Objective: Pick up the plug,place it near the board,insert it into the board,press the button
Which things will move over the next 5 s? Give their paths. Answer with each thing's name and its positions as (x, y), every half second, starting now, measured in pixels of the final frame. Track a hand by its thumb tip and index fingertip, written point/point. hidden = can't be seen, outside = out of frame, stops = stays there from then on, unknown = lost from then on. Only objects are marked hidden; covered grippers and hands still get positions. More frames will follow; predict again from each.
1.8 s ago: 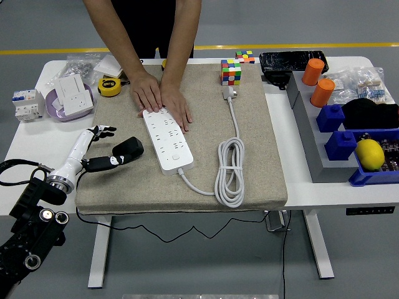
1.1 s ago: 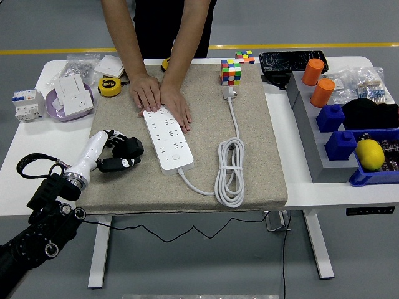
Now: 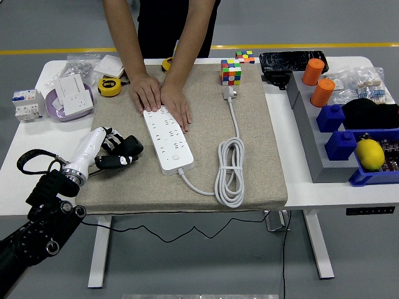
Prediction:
black power adapter plug: (128, 147) (143, 133) (148, 130) (149, 134) (148, 136) (147, 135) (147, 134) (146, 136) (146, 137) stops
black and white robot hand: (138, 158)/(124, 141) (151, 145)/(140, 126) (155, 142)/(145, 123) (156, 146)/(146, 126) (155, 148)/(145, 127) (154, 147)/(145, 126) (153, 146)/(145, 125) (153, 148)/(145, 126) (153, 149)/(145, 127) (152, 149)/(146, 127) (152, 149)/(150, 123)

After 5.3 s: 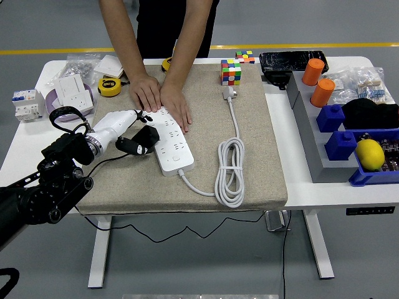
black and white robot hand: (152, 149)/(152, 120) (151, 98)/(127, 72) (145, 117)/(139, 113) (153, 129)/(145, 122) (162, 129)/(152, 120) (169, 132)/(159, 120) (180, 139)/(170, 125) (190, 144)/(179, 126) (197, 143)/(185, 121) (216, 128)/(204, 102) (186, 149)/(192, 138)

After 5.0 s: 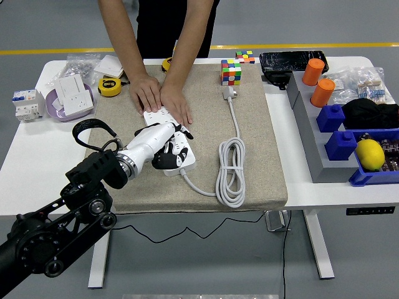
black and white robot hand: (186, 149)/(192, 138) (175, 161)/(183, 154) (172, 166)/(180, 156) (170, 168)/(178, 157) (175, 162)/(185, 151) (197, 150)/(200, 129) (204, 144)/(193, 110) (185, 141)/(174, 116) (177, 151)/(182, 135) (172, 164)/(181, 148) (170, 171)/(178, 154)

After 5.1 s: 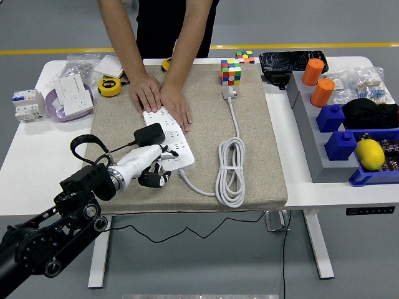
black and white robot hand: (170, 172)/(178, 155) (170, 174)/(178, 157) (169, 176)/(178, 158) (169, 173)/(178, 154) (180, 142)/(182, 121) (185, 98)/(179, 78) (165, 99)/(154, 84) (166, 134)/(154, 107) (161, 148)/(152, 119) (158, 148)/(150, 125) (158, 146)/(149, 125)

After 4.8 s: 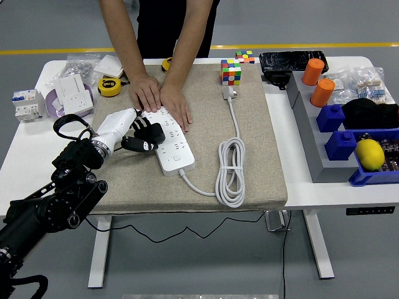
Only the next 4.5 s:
black power adapter plug: (150, 135) (149, 134) (146, 130) (128, 131) (120, 135) (119, 143) stops
black and white robot hand: (158, 147)/(150, 125) (158, 145)/(147, 126) (155, 141)/(143, 123) (137, 143)/(124, 125) (130, 145)/(115, 128) (132, 146)/(118, 128) (105, 98)/(100, 89) (65, 82)/(72, 83) (44, 103)/(54, 106) (57, 115)/(54, 117)
human hand on the left: (158, 94)/(159, 109) (158, 94)/(159, 109) (158, 94)/(159, 108) (158, 94)/(159, 108) (147, 52)/(145, 57) (104, 6)/(105, 12) outside outside outside outside
human hand on the right: (142, 113)/(184, 133) (142, 113)/(184, 133) (142, 113)/(183, 133) (142, 113)/(184, 133) (143, 111)/(184, 133) (144, 60)/(173, 83) outside outside outside outside

